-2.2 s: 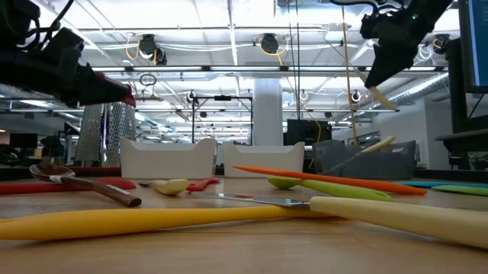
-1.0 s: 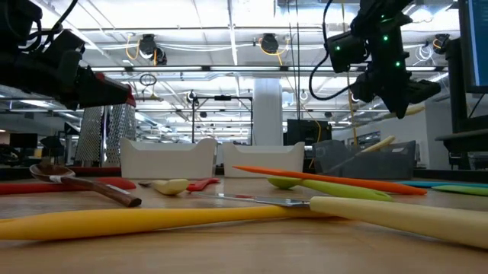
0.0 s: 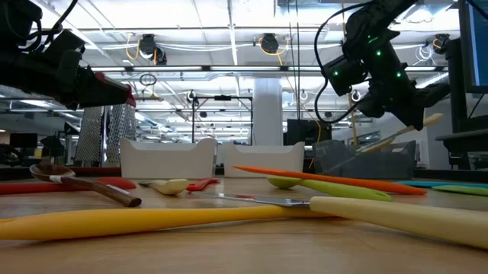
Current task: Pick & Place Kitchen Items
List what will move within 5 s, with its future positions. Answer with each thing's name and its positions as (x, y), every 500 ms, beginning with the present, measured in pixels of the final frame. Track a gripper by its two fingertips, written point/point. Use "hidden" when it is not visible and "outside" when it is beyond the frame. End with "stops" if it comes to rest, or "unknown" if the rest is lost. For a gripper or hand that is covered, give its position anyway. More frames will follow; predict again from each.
cream-handled knife 1: (402, 132) (401, 131) (388, 127) (382, 133) (380, 136) (378, 137) (373, 138) (367, 147) (364, 153) stops
robot's right gripper: (422, 127)/(418, 126) (421, 125)/(417, 124) (407, 124)/(404, 124) (401, 128)/(397, 128) (398, 132)/(394, 132) (398, 132)/(395, 132) (394, 133)/(390, 133) (389, 136)/(385, 135) (389, 133)/(387, 133) (372, 117)/(372, 117) (324, 77)/(324, 77)

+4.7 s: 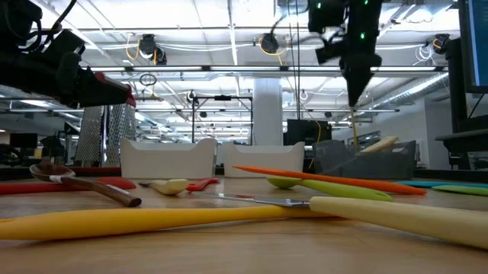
robot's right gripper: (351, 105)/(351, 105) (314, 62)/(314, 62) (284, 10)/(284, 10) outside outside outside (438, 25)/(438, 25) (415, 41)/(414, 51) (408, 23)/(409, 57) outside outside

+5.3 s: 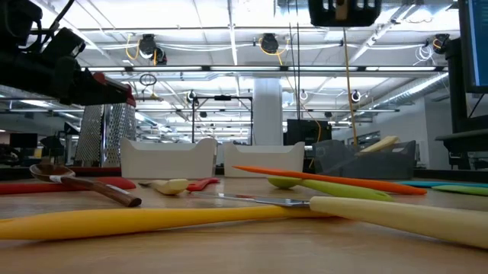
robot's right gripper: outside outside (388, 21)/(401, 71) (355, 71)/(375, 106) (355, 147)/(376, 170) (354, 151)/(375, 172) (372, 245)/(395, 249) (371, 248)/(397, 253) (370, 250)/(397, 255) (384, 266)/(406, 268) (384, 265)/(404, 268)

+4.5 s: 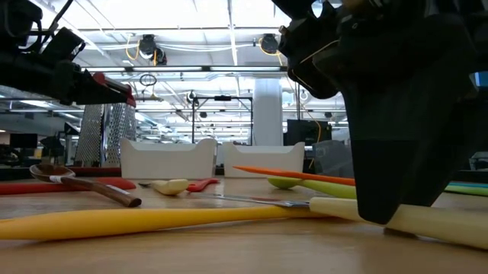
cream-handled knife 2: (366, 212) (366, 214) (367, 215) (367, 215) (370, 214) (373, 213) (373, 211) (369, 186) (347, 85) (274, 10) hidden
robot's right gripper: (384, 266)/(406, 268) (384, 265)/(404, 268) (411, 272)/(422, 272) (419, 272)/(429, 272) (391, 229)/(401, 232) (375, 211)/(385, 215) (356, 198)/(368, 205) (346, 167)/(358, 176) (304, 58)/(315, 73) outside/(248, 8) outside

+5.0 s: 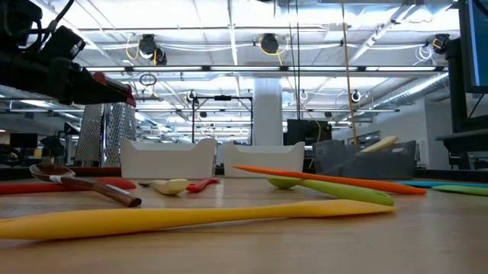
cream-handled knife 2: hidden hidden (224, 3) (252, 67) (315, 84) (341, 95) (357, 104) (373, 113) (373, 123) (368, 139) (373, 147)
robot's right gripper: outside outside outside (245, 75)/(250, 80) (326, 92)/(327, 92) (375, 85)/(375, 83) (396, 100)/(395, 97) (386, 115)/(384, 113) (382, 120)/(379, 118) (381, 135)/(378, 134) (382, 143)/(378, 141)

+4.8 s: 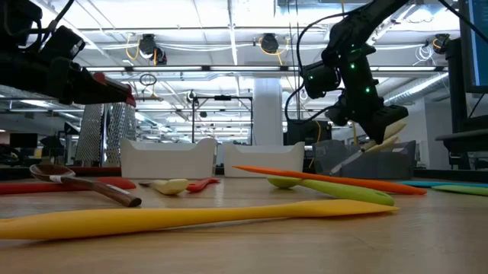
cream-handled knife 2: (371, 146) (376, 148) (381, 150) stops
robot's left gripper: (127, 100)/(127, 100) (127, 100)/(127, 100) (127, 100)/(127, 100) (128, 98)/(128, 96) (129, 92)/(129, 89) (131, 78)/(131, 73) (136, 69)/(136, 64) (159, 78)/(160, 71) (186, 86)/(193, 76) (166, 115)/(179, 104) (175, 110)/(187, 99)
robot's right gripper: (382, 142)/(379, 141) (382, 143)/(376, 141) (378, 131)/(371, 127) (367, 113)/(367, 110) (326, 61)/(326, 62) (348, 19)/(348, 19) (367, 22)/(367, 23) (375, 16)/(375, 17) (386, 10)/(386, 10) (392, 3)/(392, 4) (394, 2)/(393, 2)

